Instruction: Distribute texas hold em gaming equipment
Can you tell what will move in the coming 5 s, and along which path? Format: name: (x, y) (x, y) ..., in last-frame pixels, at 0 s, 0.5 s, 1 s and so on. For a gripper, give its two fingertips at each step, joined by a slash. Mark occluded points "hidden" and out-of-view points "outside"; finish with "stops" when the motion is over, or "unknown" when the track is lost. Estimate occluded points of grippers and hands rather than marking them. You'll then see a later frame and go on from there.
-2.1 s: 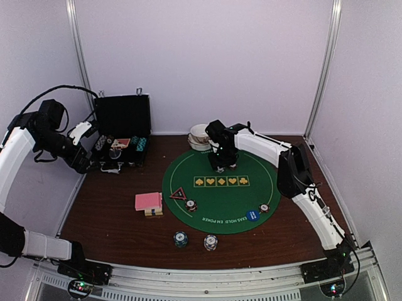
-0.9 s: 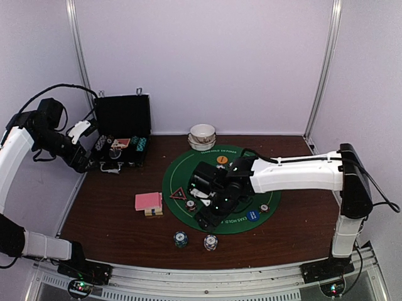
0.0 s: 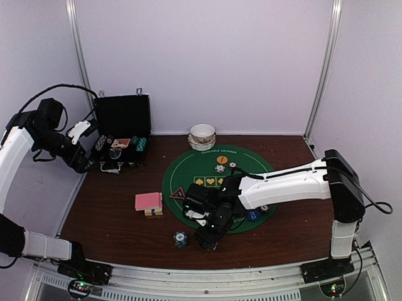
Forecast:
blue and white poker chips: (210, 240) hidden hidden hidden hidden (197, 192) (193, 190) hidden hidden hidden (193, 190)
robot's right gripper: (202, 248)/(214, 234) (203, 248)/(213, 237) (205, 248)/(212, 240) (201, 240)/(208, 232) (193, 194)/(201, 188) (191, 190)/(199, 186) (188, 193)/(197, 188) (185, 189)/(199, 183) (195, 228)/(211, 212) (199, 247)/(213, 230) (202, 249)/(213, 237)

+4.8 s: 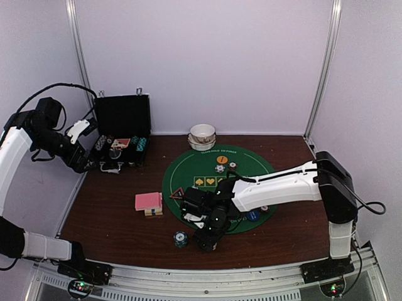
blue and white poker chips: (210, 243) hidden hidden hidden (239, 224) stops
robot's right gripper: (201, 249)/(213, 235) (203, 248)/(213, 238) (207, 247)/(214, 240) (209, 235)/(216, 227) (234, 226)/(241, 220) (235, 226)/(243, 220) (212, 214)/(228, 201) (177, 245)/(189, 227) (173, 244)/(184, 228) (175, 244)/(182, 234) (176, 242)/(181, 234)

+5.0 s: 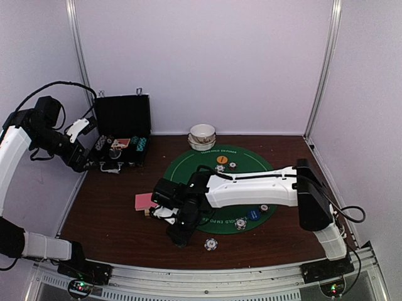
robot's right gripper: (176, 242)/(181, 234) (177, 215)/(184, 208) (217, 168)/(224, 164) (239, 163)/(246, 160) (241, 165)/(248, 163) (240, 165)/(250, 162) (237, 153)/(251, 150) (190, 198)/(207, 183) (176, 243)/(188, 226) (172, 245)/(181, 230) (174, 244)/(180, 235)

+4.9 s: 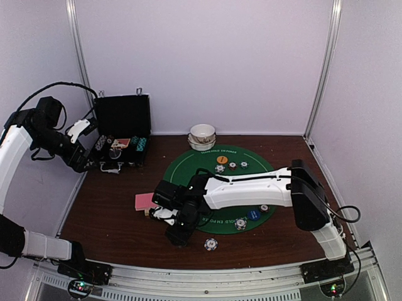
robot's right gripper: (174, 244)/(180, 234) (175, 245)/(181, 235) (176, 244)/(181, 235) (174, 218)/(180, 210) (201, 203)/(208, 197) (197, 209)/(204, 203) (194, 217)/(201, 210) (192, 218)/(204, 206) (172, 239)/(183, 222) (175, 245)/(184, 230) (175, 245)/(183, 232)

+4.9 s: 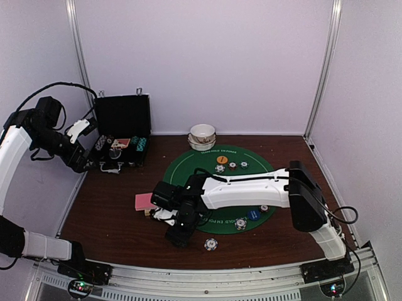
robot's right gripper: (175, 245)/(183, 232) (176, 246)/(184, 233) (178, 247)/(185, 236) (180, 245)/(185, 237) (185, 235)/(190, 226) (190, 224)/(195, 215) (219, 194)/(227, 187) (247, 200)/(255, 195) (246, 198)/(254, 194) (264, 200)/(272, 197) (266, 199)/(275, 197)

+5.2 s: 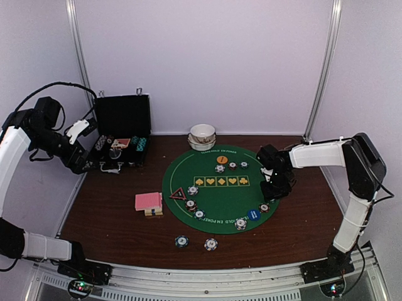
robot's left gripper: (86, 153)/(98, 167) (92, 158)/(103, 172) (115, 176)/(121, 194) (133, 187)/(134, 207) (139, 190)/(137, 210) (141, 192)/(139, 212) (142, 191)/(139, 211) (142, 193)/(140, 212) stops
robot's right gripper: (267, 200)/(275, 198) (259, 181)/(279, 178) (222, 171)/(247, 167) (221, 179)/(245, 178) (221, 177)/(246, 176) (222, 178)/(247, 178) stops

